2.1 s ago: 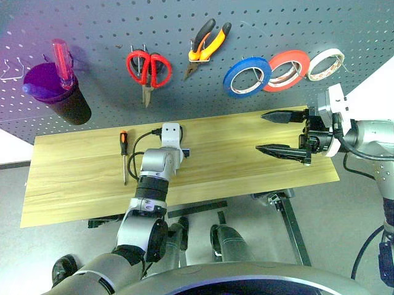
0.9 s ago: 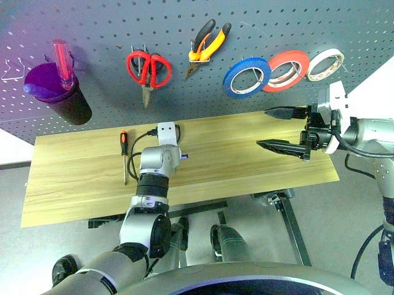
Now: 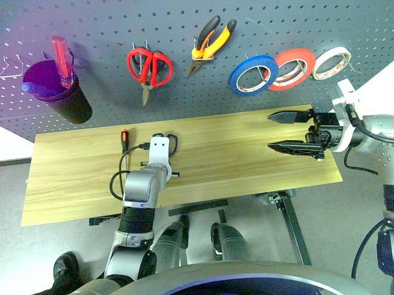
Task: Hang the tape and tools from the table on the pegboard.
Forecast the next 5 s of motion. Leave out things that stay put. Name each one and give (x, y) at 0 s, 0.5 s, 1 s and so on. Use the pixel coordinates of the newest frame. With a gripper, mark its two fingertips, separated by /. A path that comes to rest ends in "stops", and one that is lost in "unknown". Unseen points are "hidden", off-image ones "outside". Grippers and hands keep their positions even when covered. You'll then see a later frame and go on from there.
blue-handled scissors: (164, 152) (163, 142) (168, 139) (169, 132) (163, 120) (155, 105) (159, 95) (157, 87) (157, 81) (156, 75) (155, 74)
left gripper: (161, 160)/(165, 160) (158, 150)/(163, 151) (161, 147)/(166, 148) (162, 139)/(166, 141) (155, 128)/(160, 130) (147, 114)/(152, 117) (150, 106)/(156, 109) (148, 99)/(156, 103) (144, 95)/(161, 102) (139, 91)/(166, 102) (136, 111)/(165, 124)
right gripper: (267, 117)/(267, 145) (269, 119)/(272, 149) (275, 114)/(284, 145) (275, 111)/(284, 141) (277, 110)/(287, 140) (283, 108)/(292, 138) (289, 105)/(295, 135) (302, 95)/(312, 127) (304, 96)/(317, 129) (307, 97)/(321, 131) (304, 98)/(318, 131)

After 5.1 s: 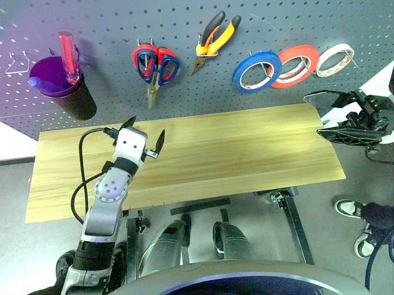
blue-handled scissors: (155, 74) (155, 74) (156, 74) (157, 74) (157, 74) (155, 74) (154, 76) (156, 74) (154, 75) (158, 75) (163, 79)
orange and black screwdriver: hidden (129, 151) (129, 151) (129, 151) (129, 151) (129, 152) (129, 155) (130, 167) (132, 142) (125, 114) (112, 68)
left gripper: (135, 117)/(164, 129) (117, 131)/(146, 138) (103, 138)/(134, 140) (111, 141)/(139, 143) (114, 142)/(141, 143) (119, 143)/(139, 144) (126, 147)/(134, 147) (128, 156)/(136, 157) (132, 131)/(141, 133) (124, 102)/(136, 106) (108, 54)/(124, 59)
right gripper: (303, 98)/(316, 132) (295, 95)/(311, 132) (294, 96)/(311, 134) (291, 103)/(310, 139) (291, 104)/(310, 140) (290, 105)/(308, 141) (290, 106)/(307, 141) (291, 105)/(308, 139) (292, 102)/(308, 137) (294, 98)/(309, 132) (300, 93)/(314, 128)

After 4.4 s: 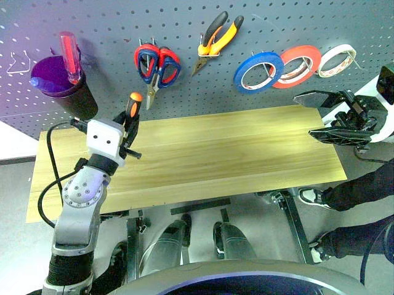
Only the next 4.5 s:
blue-handled scissors: (156, 74) (162, 78) (167, 82) (166, 82) stops
orange and black screwdriver: (127, 123) (115, 77) (102, 35) (84, 14) (76, 21) (75, 47) (75, 62) (75, 77) (90, 74) (92, 74)
left gripper: (127, 112)/(139, 116) (111, 64)/(126, 69) (94, 20)/(114, 24) (77, 3)/(98, 4) (66, 6)/(86, 7) (62, 35)/(82, 39) (57, 52)/(81, 57) (53, 69)/(81, 76) (48, 47)/(92, 53) (51, 10)/(103, 21)
right gripper: (293, 99)/(308, 132) (299, 94)/(313, 129) (302, 92)/(316, 127) (302, 92)/(316, 127) (299, 93)/(314, 128) stops

